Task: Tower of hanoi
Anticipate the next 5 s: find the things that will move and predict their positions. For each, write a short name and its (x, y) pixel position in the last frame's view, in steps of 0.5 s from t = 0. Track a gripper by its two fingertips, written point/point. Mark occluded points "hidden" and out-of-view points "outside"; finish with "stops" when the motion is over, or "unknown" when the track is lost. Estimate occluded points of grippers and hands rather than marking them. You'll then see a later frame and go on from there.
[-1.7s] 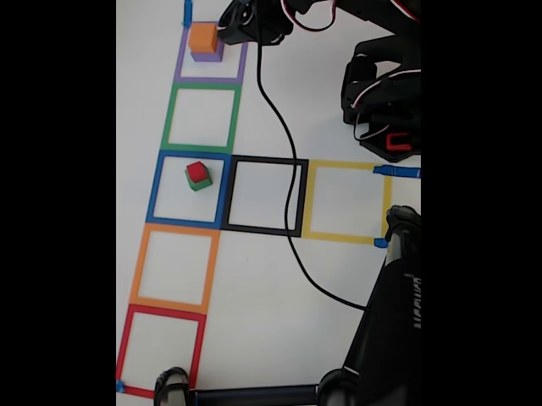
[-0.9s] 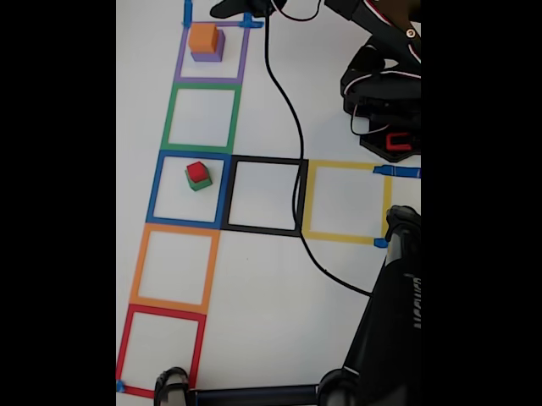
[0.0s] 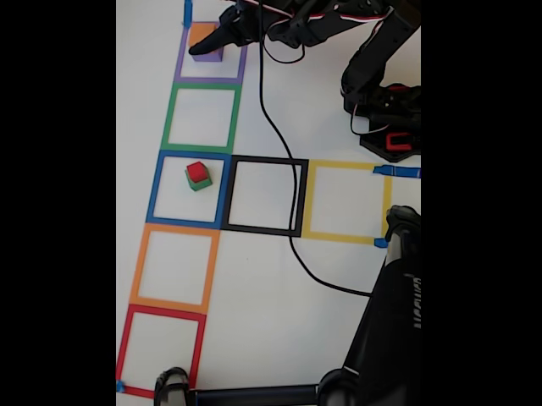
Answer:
orange cube: (203, 38) (203, 38) (203, 38) (203, 38) (203, 37) (203, 37) (202, 38) (198, 36) (205, 30) (216, 23) (207, 63)
black robot gripper: (190, 52)/(198, 41) (189, 54)/(202, 31) (188, 57)/(207, 22) (189, 57)/(209, 17) (190, 52)/(208, 19) (192, 50)/(207, 21) (193, 51)/(206, 24) (192, 49)/(205, 20) (202, 43)/(214, 15) (215, 37)/(226, 9) (205, 78)/(213, 48)

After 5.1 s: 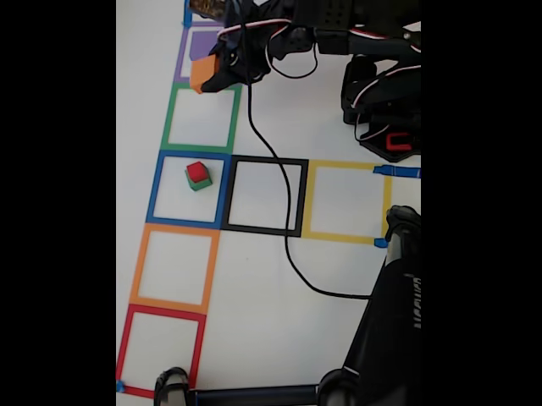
orange cube: (205, 74) (204, 101) (205, 104) stops
black robot gripper: (202, 89)/(209, 58) (201, 114)/(206, 85) (202, 117)/(207, 87) (198, 116)/(203, 86) (193, 114)/(199, 83) (190, 105)/(195, 80) (209, 82)/(210, 69) (246, 55)/(243, 42) (252, 72)/(249, 59) (225, 125)/(221, 103) (214, 164)/(203, 124)

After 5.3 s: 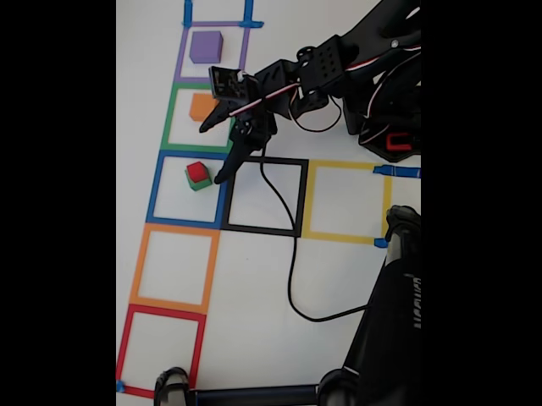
red cube: (197, 172) (197, 172) (197, 172) (197, 172) (197, 172) (197, 172) (197, 170) (191, 165) (192, 125) (210, 44) (228, 0)
black robot gripper: (216, 182)/(200, 131) (211, 188)/(195, 137) (207, 194)/(190, 143) (203, 201)/(189, 154) (201, 199)/(189, 159) (197, 188)/(190, 161) (196, 181)/(192, 160) (192, 175)/(188, 155) (191, 135)/(190, 116) (210, 54)/(213, 37) (226, 8)/(233, 0)

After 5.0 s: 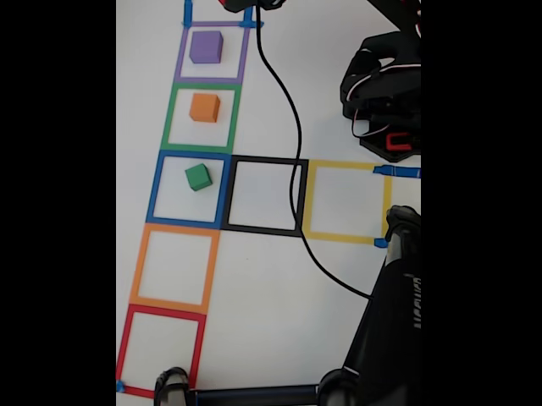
red cube: (228, 0) (209, 17) (203, 24) (203, 31) (207, 36) (207, 41) stops
black robot gripper: (226, 8)/(233, 0) (206, 27)/(214, 9) (199, 32)/(209, 15) (198, 39)/(208, 21) (202, 45)/(212, 27) (201, 50)/(211, 31) (191, 49)/(204, 24) (211, 41)/(218, 22) (234, 39)/(234, 25) (239, 95)/(236, 65) (225, 154)/(214, 113)

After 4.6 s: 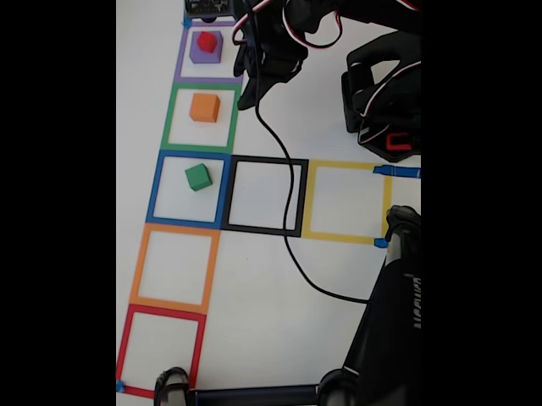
green cube: (199, 177) (199, 177) (199, 177) (199, 177) (199, 177) (199, 177) (198, 176) (197, 176) (196, 175) (192, 142) (209, 70)
black robot gripper: (239, 107)/(235, 74) (221, 165)/(209, 123) (215, 182)/(201, 133) (209, 189)/(196, 142) (205, 202)/(191, 155) (211, 209)/(195, 163) (206, 202)/(194, 163) (202, 195)/(193, 163) (197, 188)/(192, 163) (193, 155)/(190, 129) (209, 85)/(211, 59)

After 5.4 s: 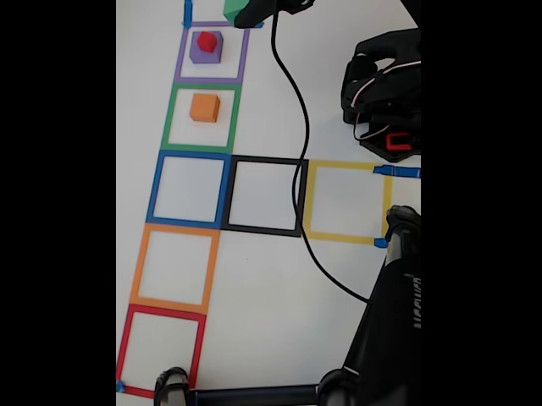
green cube: (237, 10) (219, 34) (207, 72) (204, 88) (200, 96) (199, 97) (202, 99) stops
black robot gripper: (235, 24)/(241, 0) (216, 49)/(224, 20) (202, 84)/(209, 58) (199, 99)/(206, 75) (196, 107)/(202, 82) (194, 108)/(200, 84) (196, 110)/(202, 85) (199, 113)/(205, 87) (199, 116)/(205, 88) (192, 118)/(198, 85) (198, 83)/(202, 61)

